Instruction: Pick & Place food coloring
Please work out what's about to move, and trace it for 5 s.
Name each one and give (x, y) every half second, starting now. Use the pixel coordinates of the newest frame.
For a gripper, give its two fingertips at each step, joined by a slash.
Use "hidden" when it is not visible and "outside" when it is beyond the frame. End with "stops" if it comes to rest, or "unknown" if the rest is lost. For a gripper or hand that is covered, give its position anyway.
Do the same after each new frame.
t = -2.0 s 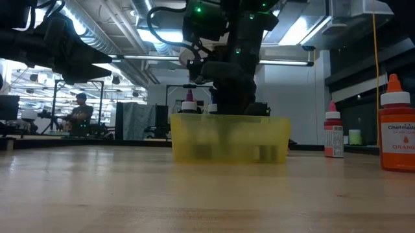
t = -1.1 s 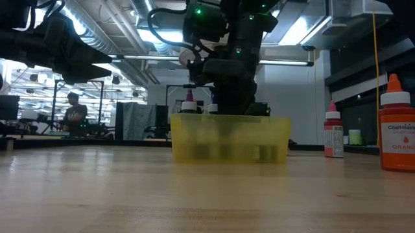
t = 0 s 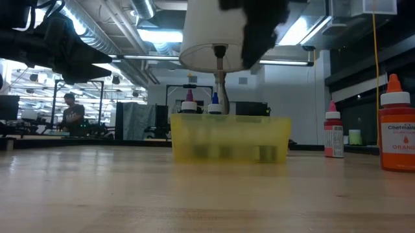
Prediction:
small dark bottle: hidden hidden hidden hidden hidden hidden hidden hidden (287, 75) (242, 83) (235, 111)
robot's right gripper: (244, 63)/(245, 71) outside/(379, 3) outside outside outside outside outside outside (295, 68)/(291, 71) (244, 78)/(245, 80) (234, 100)/(235, 101)

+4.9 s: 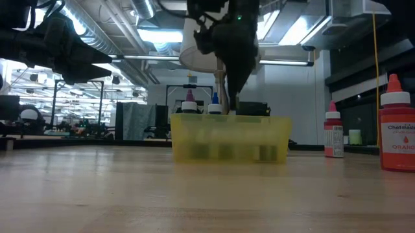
small dark bottle: (234, 108) (238, 121) (241, 134) (244, 140) (246, 145) stops
robot's right gripper: (235, 96)/(236, 97) (236, 119)/(237, 119) (235, 134)/(237, 134) (237, 142)/(239, 141) (235, 141)/(239, 141) (236, 121)/(238, 122) (257, 65)/(258, 71) outside outside outside outside

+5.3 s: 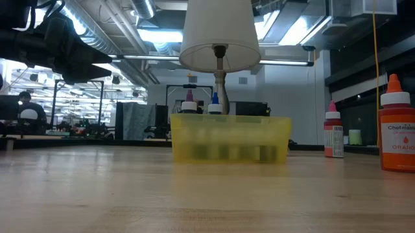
small dark bottle: hidden hidden hidden hidden hidden hidden (233, 115) (232, 129) (232, 139) (233, 142) hidden
robot's right gripper: outside outside outside outside (354, 7)/(344, 14) (259, 70)/(257, 72) (237, 103)/(237, 104) (232, 126)/(232, 126) (232, 143)/(231, 142) stops

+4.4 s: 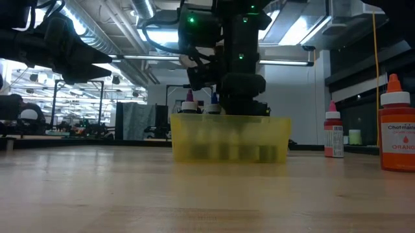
robot's right gripper: (234, 145)/(233, 144) (233, 145)/(233, 143) (231, 144)/(230, 143) (231, 143)/(230, 140) (238, 124)/(237, 123) (242, 83)/(244, 85) (268, 55)/(277, 57) (307, 60)/(319, 62) (328, 94)/(346, 93) (322, 116)/(343, 116) (323, 123)/(341, 123)

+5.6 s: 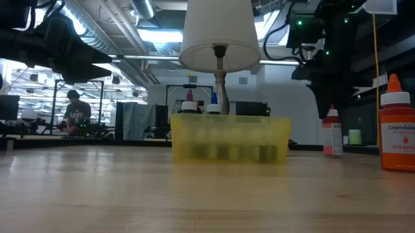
pink food coloring bottle: (332, 129) (308, 97) (279, 75) (256, 94) (254, 115) (252, 125) stops
robot's right gripper: (327, 121)/(336, 122) (307, 91)/(313, 94) (278, 61)/(282, 66) (253, 75)/(256, 80) (249, 98)/(253, 101) (247, 110)/(251, 112) (250, 114)/(254, 116) (243, 102)/(250, 105) (265, 64)/(267, 74) (353, 12)/(325, 33) outside/(380, 72)

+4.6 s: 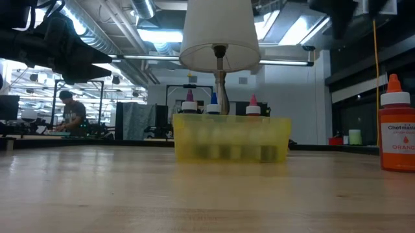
orange food coloring bottle: (398, 127) (398, 127) (398, 127) (387, 114) (375, 101) (358, 91) (319, 97) (279, 103) (263, 114) (259, 122) (255, 126)
robot's right gripper: (374, 14)/(341, 36) outside/(387, 81) outside/(385, 105) outside/(386, 111) outside/(398, 111) (369, 60)/(355, 66) (294, 40)/(288, 46) (268, 77)/(265, 80) (271, 101)/(268, 102) (264, 102)/(261, 103) (281, 102)/(278, 102)

